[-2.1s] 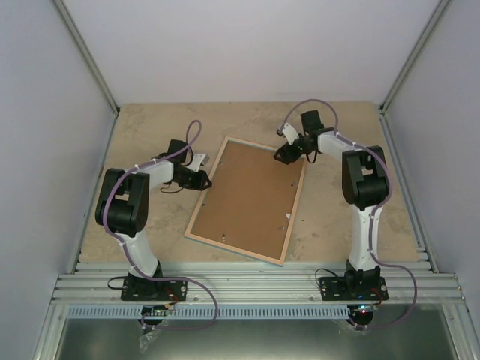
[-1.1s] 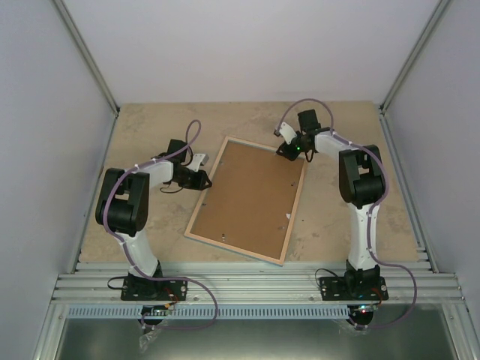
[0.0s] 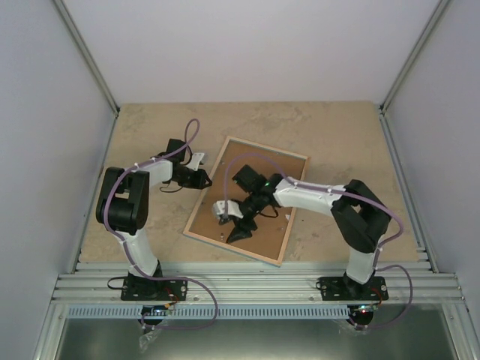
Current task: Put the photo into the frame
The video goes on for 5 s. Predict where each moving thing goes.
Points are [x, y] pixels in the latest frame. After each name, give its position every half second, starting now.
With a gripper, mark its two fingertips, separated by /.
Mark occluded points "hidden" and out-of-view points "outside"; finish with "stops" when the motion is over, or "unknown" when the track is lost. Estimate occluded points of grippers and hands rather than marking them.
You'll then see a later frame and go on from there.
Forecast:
blue wooden picture frame with sunflower photo: [250, 196] [250, 196] [250, 195] [251, 195] [251, 195] [246, 194] [235, 190] [224, 186] stops
robot's left gripper: [207, 184]/[210, 184] [207, 184]/[210, 184] [207, 182]/[211, 182] [207, 182]/[210, 182] [207, 182]/[210, 182] [207, 182]/[210, 182] [205, 182]/[209, 182] [176, 181]/[187, 180] [212, 172]/[222, 182] [240, 197]/[242, 202] [253, 204]/[254, 207]
robot's right gripper: [227, 242]/[221, 225] [227, 255]/[219, 238] [224, 250]/[217, 230] [226, 249]/[221, 233] [229, 251]/[225, 237] [227, 250]/[224, 241] [228, 251]/[225, 239] [250, 198]/[253, 185] [275, 190]/[280, 185] [270, 195]/[275, 193] [267, 193]/[270, 193]

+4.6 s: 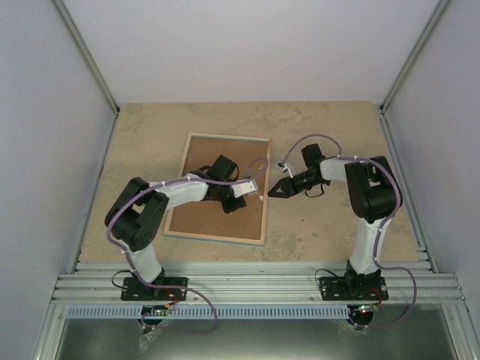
robot's left gripper: [244, 201]/[245, 205] [257, 207]/[258, 210] [261, 208]/[261, 210] [249, 192]/[251, 198] [254, 166]/[258, 172] [257, 166]/[259, 170] [258, 165]/[259, 168] [262, 167]/[263, 170] [262, 167]/[263, 169] [243, 148]/[251, 156] [180, 156]/[193, 161]
robot's right gripper: [269, 195]/[273, 193] [267, 193]/[270, 193] [268, 193]/[270, 194] [269, 194]/[270, 194] [272, 178]/[275, 177] [270, 175]/[273, 175] [270, 176]/[272, 177] [269, 175]/[271, 176] [269, 175]/[271, 175] [269, 169]/[277, 167] [261, 166]/[270, 159]

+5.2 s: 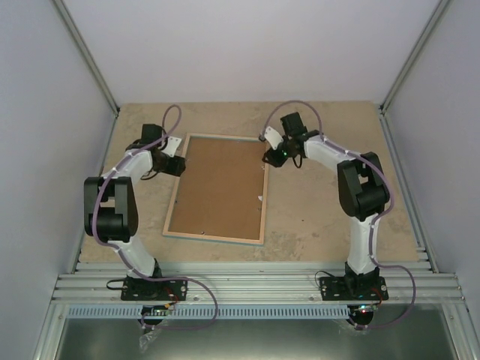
blue wooden picture frame with sunflower photo: [222, 186] [222, 186] [230, 192] [232, 194] stops
robot's left gripper: [171, 165]/[184, 168] [173, 175]/[183, 177] [190, 173]/[193, 174] [193, 173]/[196, 174] [193, 173]/[196, 174] [193, 173]/[196, 174] [194, 171]/[197, 172] [194, 170]/[198, 172] [195, 170]/[199, 171] [195, 169]/[201, 172] [211, 153]/[225, 163]
robot's right gripper: [263, 160]/[269, 153] [260, 152]/[265, 144] [266, 158]/[270, 151] [273, 179]/[276, 172] [276, 186]/[279, 179] [276, 187]/[278, 182] [277, 184]/[278, 182] [278, 184]/[279, 176] [280, 184]/[282, 175] [281, 179]/[283, 167] [287, 160]/[294, 151]

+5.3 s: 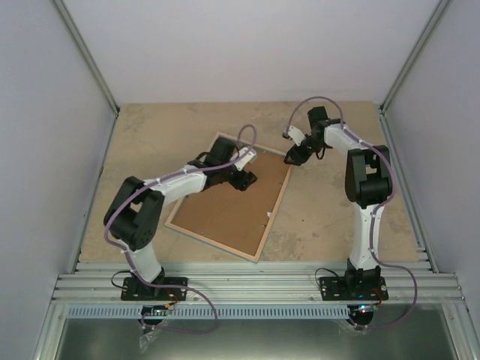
blue wooden picture frame with sunflower photo: [235, 192] [235, 192] [234, 192] [231, 192] [231, 192] [231, 191] [229, 191] [229, 191] [227, 191] [229, 187] [231, 183]
robot's left gripper: [244, 168]/[256, 179] [267, 181]/[276, 191] [274, 174]/[282, 182] [265, 180]/[274, 188] [268, 180]/[276, 189] [271, 177]/[278, 185] [262, 178]/[269, 185] [268, 175]/[275, 181] [265, 171]/[275, 180] [270, 182]/[281, 193] [272, 197]/[277, 202]
robot's right gripper: [285, 162]/[292, 154] [286, 162]/[291, 156] [287, 159]/[290, 156] [286, 160]/[288, 157] [285, 160]/[288, 157] [286, 159]/[288, 157] [285, 160]/[288, 157] [285, 160]/[288, 157] [285, 160]/[287, 157] [294, 147]/[303, 139] [312, 141]/[322, 134]

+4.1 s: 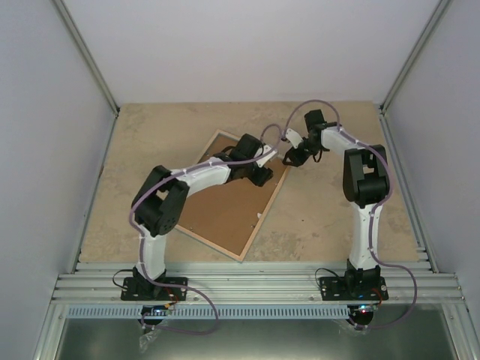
blue wooden picture frame with sunflower photo: [227, 191] [229, 186] [231, 182] [233, 177] [237, 173] [241, 170] [243, 163] [240, 139] [250, 118] [260, 132] [263, 147]
robot's left gripper: [261, 166]/[272, 177] [269, 190]/[279, 200] [273, 197]/[276, 199] [266, 197]/[269, 200] [264, 188]/[266, 191] [268, 184]/[270, 186] [265, 169]/[270, 176] [181, 76]/[208, 84] [139, 64]/[172, 61] [147, 73]/[178, 71] [161, 93]/[190, 92]
robot's right gripper: [284, 163]/[289, 158] [302, 138]/[311, 130] [314, 143]/[324, 136] [320, 157]/[329, 142] [303, 185]/[305, 161] [293, 186]/[291, 168] [291, 168]/[291, 163] [290, 155]/[291, 148] [293, 146]/[294, 141] [297, 165]/[298, 165] [294, 172]/[295, 174]

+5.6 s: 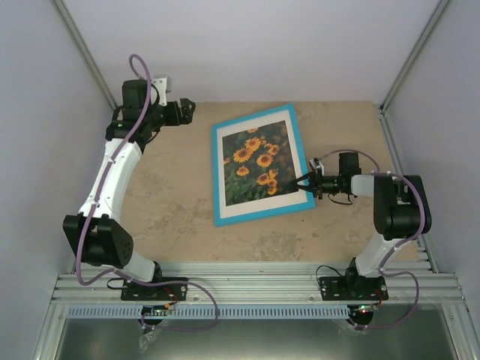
blue wooden picture frame with sunflower photo: [259, 164] [266, 167] [271, 168] [268, 169] [265, 170] [240, 179] [243, 177] [246, 176] stops
robot's left gripper: [168, 106]/[194, 105] [172, 114]/[197, 114] [177, 134]/[201, 135] [176, 147]/[198, 149] [185, 167]/[204, 164] [189, 164]/[206, 160] [230, 139]/[243, 141] [213, 120]/[232, 124] [171, 175]/[192, 170] [180, 178]/[196, 174] [183, 170]/[198, 165]
robot's right gripper: [291, 184]/[292, 186] [297, 184]/[302, 191] [302, 186]/[316, 190] [311, 182]/[328, 185] [302, 177]/[313, 177] [276, 204]/[283, 201] [269, 215]/[274, 214] [261, 216]/[262, 209] [285, 149]/[295, 142] [283, 161]/[292, 158] [293, 173]/[302, 171]

